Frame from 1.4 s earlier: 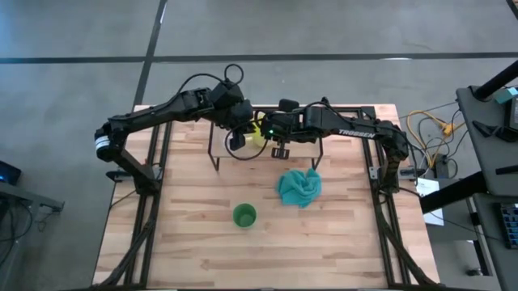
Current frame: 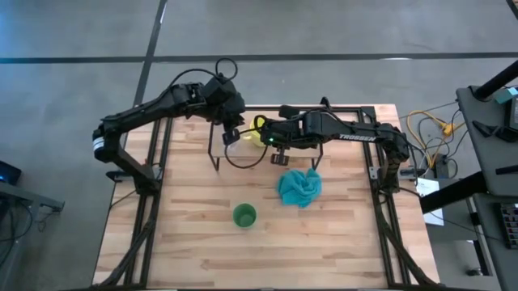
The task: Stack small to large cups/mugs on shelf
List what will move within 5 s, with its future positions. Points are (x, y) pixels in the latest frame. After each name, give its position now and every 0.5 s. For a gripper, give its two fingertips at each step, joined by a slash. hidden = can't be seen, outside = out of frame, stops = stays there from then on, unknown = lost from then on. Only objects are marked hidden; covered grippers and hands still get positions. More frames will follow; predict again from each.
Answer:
robot's left gripper: (243, 120)/(243, 122) (248, 122)/(249, 124) (247, 120)/(247, 123) (245, 125)/(246, 127) (248, 129)/(249, 131) (251, 125)/(251, 127) (251, 124)/(251, 126) (246, 127)/(246, 131) (234, 143)/(234, 149) (213, 137)/(213, 143) (191, 124)/(191, 131)
robot's right gripper: (274, 136)/(274, 134) (273, 138)/(274, 136) (272, 137)/(272, 135) (272, 137)/(272, 135) (272, 137)/(272, 135) (272, 136)/(272, 134) (275, 135)/(275, 133) (279, 145)/(281, 139) (280, 181)/(278, 174) (266, 200)/(264, 193) (253, 221)/(251, 214)

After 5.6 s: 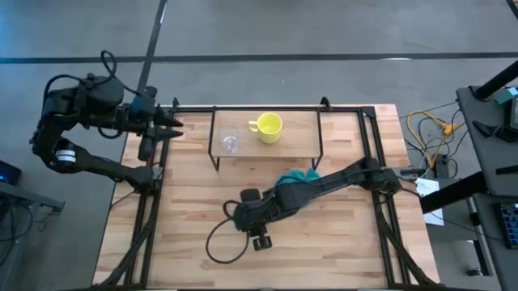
green cup: (244, 215) (244, 215) (245, 215) (246, 215) (256, 207) (279, 178) (302, 146) (302, 136) stops
robot's left gripper: (183, 125)/(183, 132) (188, 126)/(188, 133) (188, 125)/(188, 132) (189, 123)/(189, 130) (189, 123)/(189, 130) (191, 124)/(191, 131) (198, 124)/(198, 131) (204, 124)/(204, 131) (204, 121)/(205, 127) stops
robot's right gripper: (244, 230)/(243, 223) (250, 229)/(249, 222) (252, 229)/(251, 222) (251, 229)/(250, 223) (259, 219)/(259, 219) (276, 191)/(276, 190) (298, 153)/(298, 153) (300, 137)/(300, 137) stops

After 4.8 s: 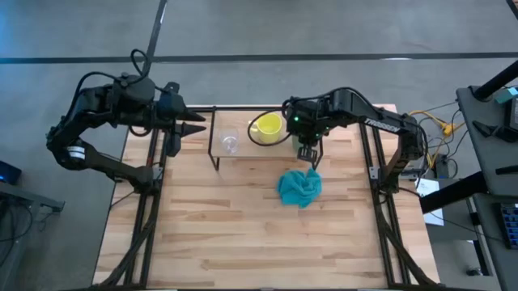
robot's left gripper: (205, 120)/(206, 127) (205, 120)/(206, 126) (206, 120)/(206, 127) (206, 120)/(206, 127) (204, 119)/(204, 126) (199, 125)/(199, 131) (181, 117)/(182, 122) (155, 110)/(155, 115) (129, 116)/(129, 122) (136, 131)/(135, 136) (149, 146)/(148, 151)
robot's right gripper: (299, 140)/(299, 140) (299, 138)/(299, 138) (297, 139)/(297, 136) (297, 139)/(298, 135) (298, 131)/(299, 127) (300, 122)/(302, 118) (308, 123)/(308, 119) (329, 116)/(330, 111) (333, 120)/(333, 117) (316, 138)/(316, 134) (312, 150)/(311, 146)

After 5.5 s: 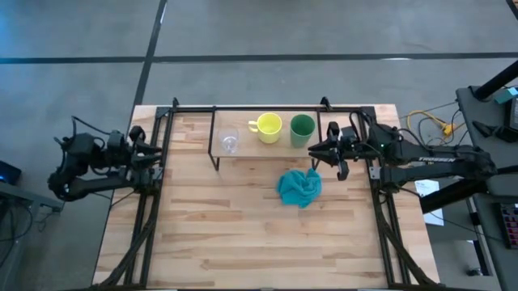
robot's left gripper: (167, 150)/(166, 156) (180, 157)/(178, 163) (189, 162)/(187, 167) (190, 162)/(188, 168) (192, 164)/(191, 169) (201, 167)/(199, 171) (204, 165)/(203, 170) stops
robot's right gripper: (308, 153)/(308, 149) (311, 168)/(309, 165) (313, 182)/(311, 179) (316, 188)/(314, 185) (320, 191)/(318, 188) (320, 191)/(318, 188) (320, 191)/(318, 188) (324, 188)/(322, 185) (334, 185)/(331, 181) (340, 182)/(337, 179) (340, 183)/(337, 179)

